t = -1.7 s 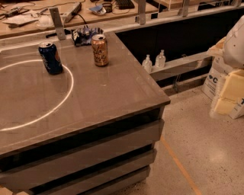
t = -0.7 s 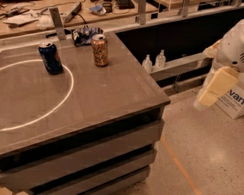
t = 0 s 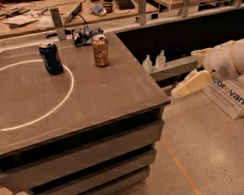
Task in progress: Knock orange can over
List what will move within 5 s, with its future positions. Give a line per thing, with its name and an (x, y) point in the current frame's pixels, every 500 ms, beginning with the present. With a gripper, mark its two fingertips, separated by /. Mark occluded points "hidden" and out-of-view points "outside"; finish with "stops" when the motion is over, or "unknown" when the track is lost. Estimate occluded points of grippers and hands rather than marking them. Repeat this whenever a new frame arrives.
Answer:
robot gripper: (173, 94)/(192, 53) (162, 83)/(183, 47) (149, 74)/(168, 41) (132, 67)/(150, 36) (115, 64)/(134, 35) (98, 64)/(118, 35) (91, 60)/(105, 40) (91, 55)/(98, 44) (95, 52)/(101, 38) (101, 57)/(103, 35) (105, 59)/(104, 36)

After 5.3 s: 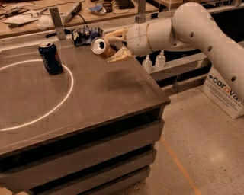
orange can: (104, 49) (97, 62) (95, 74) (92, 77) (87, 79) (86, 83) (91, 88) stops
robot gripper: (107, 61)/(104, 37) (103, 72)/(94, 51) (104, 82)/(87, 66) (102, 83)/(82, 71) (98, 85)/(77, 75) (100, 87)/(69, 75) (114, 88)/(57, 69) (114, 89)/(57, 67) (115, 88)/(58, 64) (116, 88)/(63, 59) (126, 90)/(84, 48)

